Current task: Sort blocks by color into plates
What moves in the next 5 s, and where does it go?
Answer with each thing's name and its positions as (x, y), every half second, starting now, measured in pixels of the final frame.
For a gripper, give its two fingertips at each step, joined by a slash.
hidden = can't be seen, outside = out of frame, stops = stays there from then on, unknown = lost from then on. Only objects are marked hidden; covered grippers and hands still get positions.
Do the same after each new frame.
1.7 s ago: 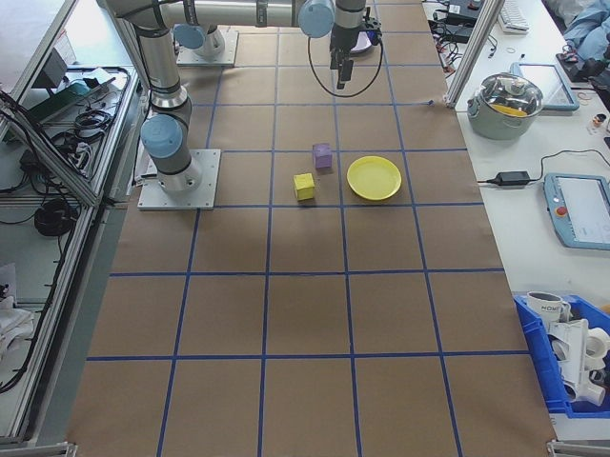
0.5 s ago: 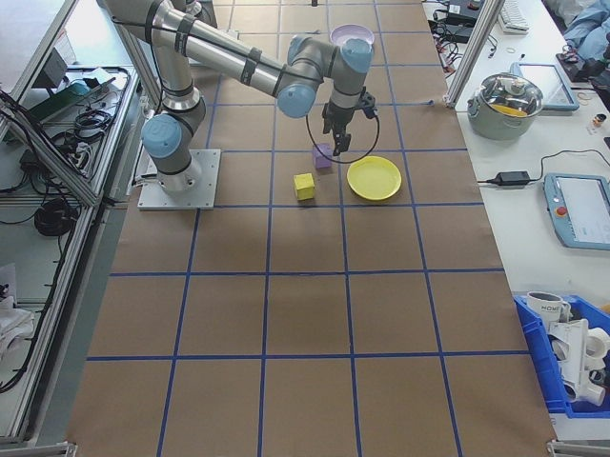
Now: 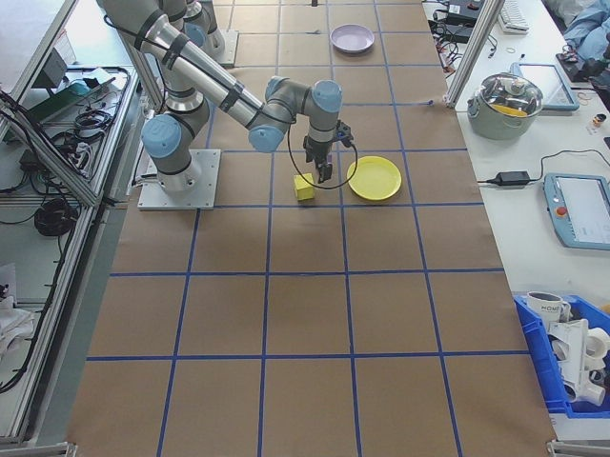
yellow block: (304, 187) (305, 188) (315, 186) (344, 178) (374, 169) (379, 175) stops
purple block: (322, 155) (322, 155) (322, 155) (322, 155) (322, 155) (322, 155) (322, 156) (322, 157) (320, 150) (314, 122) (308, 95)
robot's right gripper: (308, 164)/(319, 184) (303, 184)/(307, 193) (308, 184)/(312, 192) (350, 169)/(355, 178) (371, 163)/(385, 181) (369, 156)/(383, 174) (337, 142)/(344, 163) (322, 148)/(325, 158) (325, 160)/(326, 164) (330, 136)/(331, 140) (313, 90)/(314, 94)

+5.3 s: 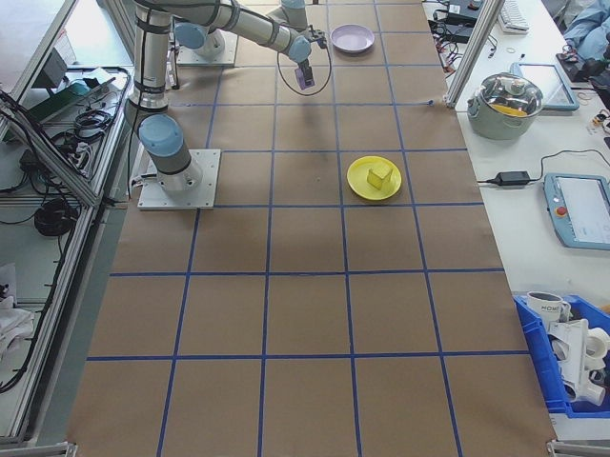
purple block: (304, 78) (304, 83) (311, 88) (316, 92) (316, 92) (316, 92) (316, 92) (316, 92) (317, 92) (319, 86) (323, 77)
robot's left gripper: outside/(315, 7) outside/(315, 7) outside/(314, 6) outside/(315, 7) (313, 5)/(320, 18) (318, 40)/(327, 52) (313, 70)/(320, 84) (312, 77)/(316, 92) (313, 89)/(315, 99) (316, 98)/(316, 98) (320, 80)/(320, 80)
robot's right gripper: (303, 74)/(308, 84) (302, 72)/(309, 84) (318, 74)/(323, 87) (331, 82)/(335, 98) (328, 89)/(331, 106) (313, 76)/(315, 95) stops

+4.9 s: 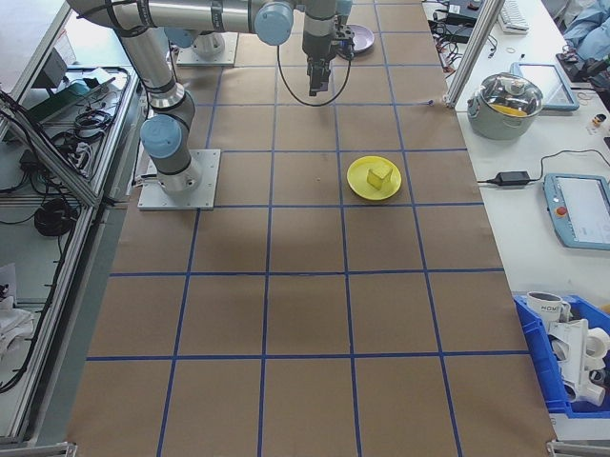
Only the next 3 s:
purple block: (321, 81) (338, 45) (350, 24) (355, 37) stops
robot's left gripper: (318, 84)/(318, 84) (339, 40)/(339, 40) (349, 23)/(349, 23) (352, 22)/(351, 33) (353, 16)/(352, 27) outside/(346, 6) outside

